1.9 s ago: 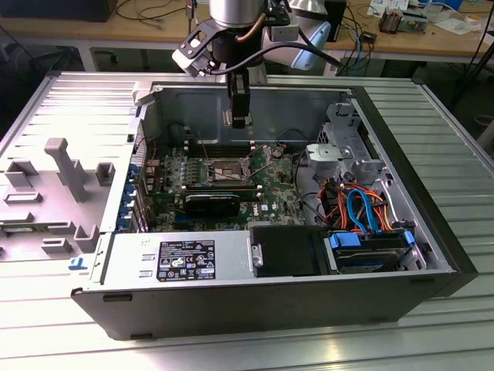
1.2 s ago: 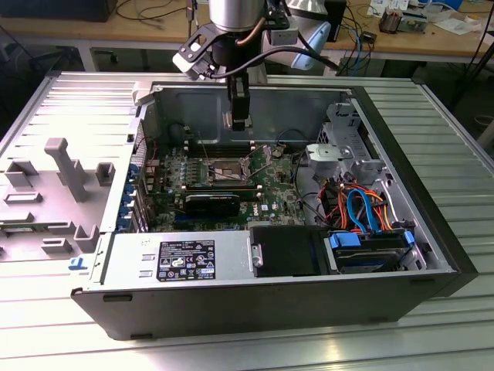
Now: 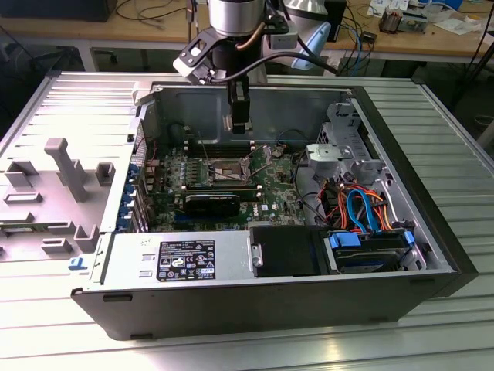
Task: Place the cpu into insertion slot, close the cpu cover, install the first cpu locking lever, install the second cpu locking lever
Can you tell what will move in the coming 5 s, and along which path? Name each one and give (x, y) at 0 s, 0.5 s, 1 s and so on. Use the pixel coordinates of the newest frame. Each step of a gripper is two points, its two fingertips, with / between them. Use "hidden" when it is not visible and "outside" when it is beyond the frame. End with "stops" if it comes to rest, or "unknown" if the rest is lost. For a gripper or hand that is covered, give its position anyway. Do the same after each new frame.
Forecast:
silver cpu chip: (238, 124) (238, 126) (238, 128) (238, 128) (238, 130) (237, 133) (236, 137) (235, 139) (235, 139) (234, 141) (233, 144)
gripper: (238, 131)/(236, 116) (238, 135)/(236, 119) (238, 136)/(236, 120) (238, 136)/(236, 120) (238, 136)/(236, 121) (238, 141)/(236, 125) (236, 146)/(235, 131) (236, 147)/(235, 132) (236, 147)/(235, 132) (235, 148)/(234, 133) (232, 152)/(231, 136)

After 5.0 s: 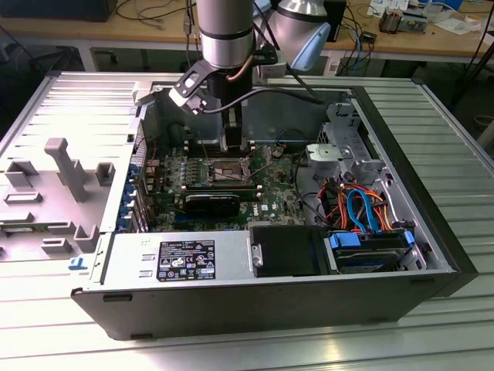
silver cpu chip: (233, 144) (230, 150) (228, 155) (226, 159) (225, 163) (224, 165) stops
gripper: (232, 152)/(231, 136) (230, 157)/(229, 141) (229, 161)/(228, 145) (228, 166)/(227, 151) (227, 171)/(226, 155) (227, 175)/(226, 159) stops

